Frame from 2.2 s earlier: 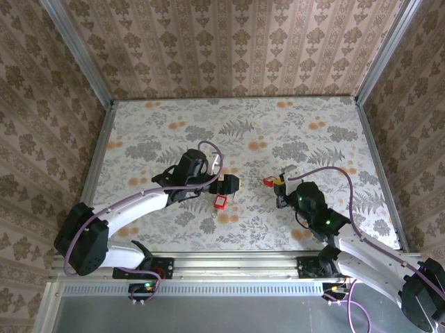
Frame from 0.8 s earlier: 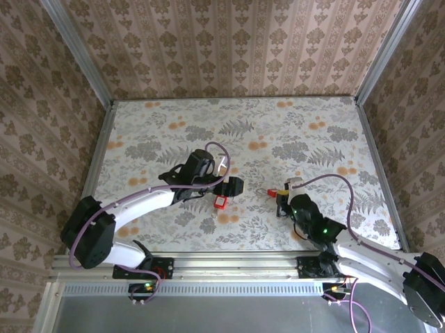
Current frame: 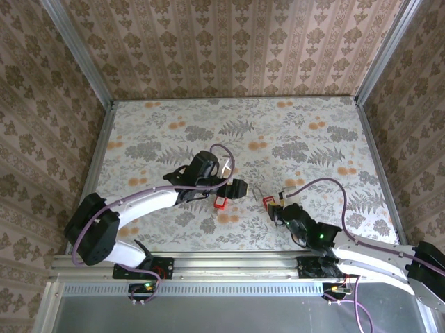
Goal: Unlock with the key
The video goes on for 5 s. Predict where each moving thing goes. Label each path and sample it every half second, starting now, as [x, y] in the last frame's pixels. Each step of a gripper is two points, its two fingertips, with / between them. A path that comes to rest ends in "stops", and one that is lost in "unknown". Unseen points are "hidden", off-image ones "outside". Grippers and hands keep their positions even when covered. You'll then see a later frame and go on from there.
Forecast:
robot's left gripper: [229, 186]/[246, 189] [228, 182]/[246, 186] [218, 179]/[236, 183] [214, 182]/[232, 186] [214, 182]/[232, 186] [212, 182]/[230, 185] [208, 182]/[226, 186] [206, 181]/[224, 185] [205, 183]/[223, 187] [202, 182]/[219, 186] [199, 184]/[217, 186]
robot's right gripper: [271, 203]/[281, 200] [265, 201]/[281, 198] [264, 202]/[278, 200] [258, 200]/[271, 198] [255, 197]/[269, 196] [241, 193]/[253, 190] [244, 199]/[252, 197] [245, 197]/[252, 195] [244, 190]/[251, 189] [248, 192]/[254, 191] [249, 192]/[249, 192]

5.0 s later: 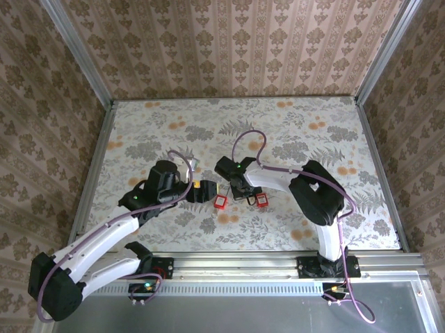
red padlock with silver shackle: [261, 198] [254, 199] [248, 199] [243, 199] [242, 199] [241, 199] [241, 199] [241, 199] [241, 199] [242, 199] hidden
robot's right gripper: [249, 192]/[249, 192] [244, 190]/[244, 190] [238, 187]/[240, 187] [236, 202]/[249, 200] [229, 194]/[240, 192] [227, 195]/[233, 194] [227, 192]/[232, 192] [227, 189]/[232, 189] [237, 196]/[250, 195] [237, 203]/[249, 201] [242, 203]/[249, 202]

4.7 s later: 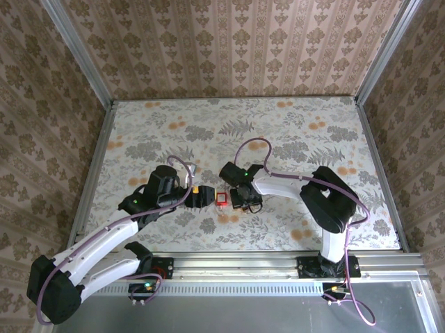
red padlock with silver shackle: [243, 199] hidden hidden hidden hidden hidden hidden [266, 195] stops
robot's left gripper: [198, 189]/[215, 192] [198, 190]/[215, 192] [198, 190]/[215, 192] [199, 189]/[216, 191] [199, 189]/[216, 191] [199, 189]/[216, 191] [199, 190]/[216, 193] [199, 191]/[216, 194] [196, 192]/[214, 195] [172, 176]/[193, 176] [125, 177]/[149, 170]
robot's right gripper: [239, 204]/[249, 202] [245, 202]/[249, 201] [264, 190]/[268, 189] [287, 187]/[291, 186] [283, 194]/[287, 192] [272, 198]/[279, 195] [254, 203]/[267, 200] [253, 191]/[273, 192] [249, 194]/[268, 197] [274, 177]/[299, 180] [310, 175]/[335, 179]

